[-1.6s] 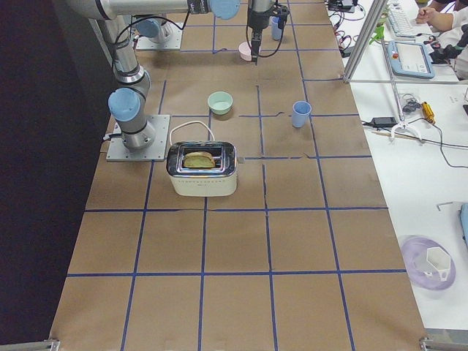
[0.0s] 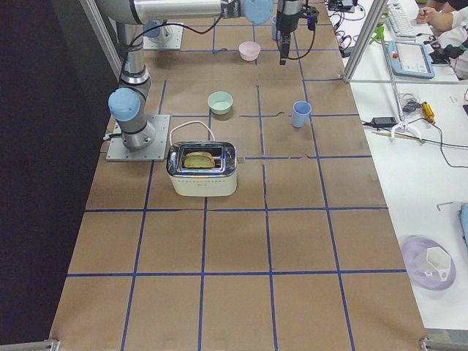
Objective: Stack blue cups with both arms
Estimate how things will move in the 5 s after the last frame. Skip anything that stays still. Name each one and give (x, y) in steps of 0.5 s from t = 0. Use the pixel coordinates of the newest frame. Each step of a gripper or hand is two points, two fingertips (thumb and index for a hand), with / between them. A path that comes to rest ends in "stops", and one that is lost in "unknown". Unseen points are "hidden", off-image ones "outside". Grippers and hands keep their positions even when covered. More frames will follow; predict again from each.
blue cup: (301, 114) (301, 114) (301, 114) (301, 114) (301, 114) (301, 114) (301, 113) (300, 107) (297, 94) (294, 80) (296, 66)
blue cup: (277, 28) hidden (277, 28) (278, 28) (280, 28) (282, 28) (282, 47) (282, 62) (282, 67) (282, 72) (282, 72)
right gripper: (282, 65)/(282, 61) (306, 86)/(305, 81) (312, 103)/(312, 98) (313, 113)/(312, 107) (308, 118)/(307, 112) (304, 123)/(303, 116) (304, 120)/(303, 115) (303, 111)/(303, 107) (300, 97)/(300, 93) (298, 83)/(298, 78) (297, 68)/(297, 64)
left gripper: outside outside (279, 30)/(279, 26) (280, 30)/(280, 26) (282, 30)/(282, 26) (283, 29)/(283, 26) (284, 46)/(284, 42) (284, 58)/(284, 54) outside outside outside

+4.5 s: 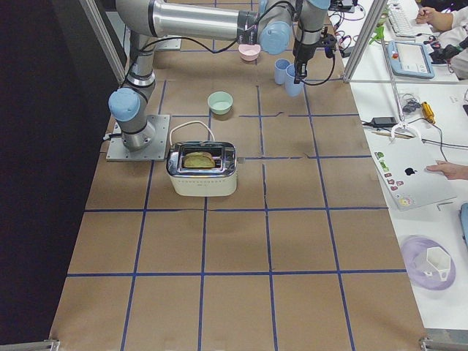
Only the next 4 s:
blue cup: (294, 80) (296, 66) (294, 57) (289, 52) (286, 56) (284, 61) stops
right gripper: (298, 83)/(298, 78) (297, 68)/(297, 64) (292, 59)/(292, 55) (286, 53)/(287, 50) (284, 56)/(285, 52) (283, 59)/(284, 55) (279, 63)/(279, 58) (271, 66)/(271, 61) (263, 69)/(263, 64)
hand (seated person) on the left: (420, 12)/(416, 20) (420, 12)/(416, 20) (420, 17)/(415, 21) (420, 25)/(414, 24) (419, 30)/(408, 26) (416, 35)/(401, 29) (415, 38)/(398, 31) stops
hand (person with laptop) on the right: (437, 162)/(426, 168) (429, 164)/(419, 171) (425, 166)/(417, 173) (424, 168)/(418, 174) outside outside outside outside outside

